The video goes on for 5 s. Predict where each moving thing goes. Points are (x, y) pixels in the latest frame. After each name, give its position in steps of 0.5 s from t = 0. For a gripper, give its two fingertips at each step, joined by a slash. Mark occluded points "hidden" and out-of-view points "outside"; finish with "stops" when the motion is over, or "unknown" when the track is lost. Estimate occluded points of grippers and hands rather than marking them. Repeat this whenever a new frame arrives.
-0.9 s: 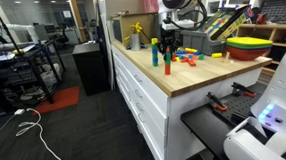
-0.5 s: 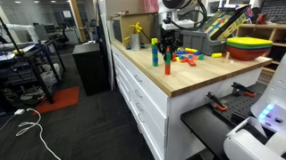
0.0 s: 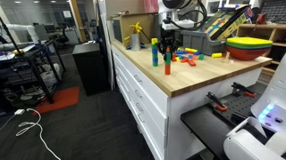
gripper: (170, 59)/(165, 60) (170, 59)/(165, 60) (170, 59)/(165, 60) (170, 59)/(165, 60) (174, 59)/(163, 61) (175, 58)/(160, 60) (173, 51)/(158, 51) (175, 45)/(160, 45) (183, 41)/(169, 43) (192, 39)/(178, 43) (193, 41)/(179, 45)

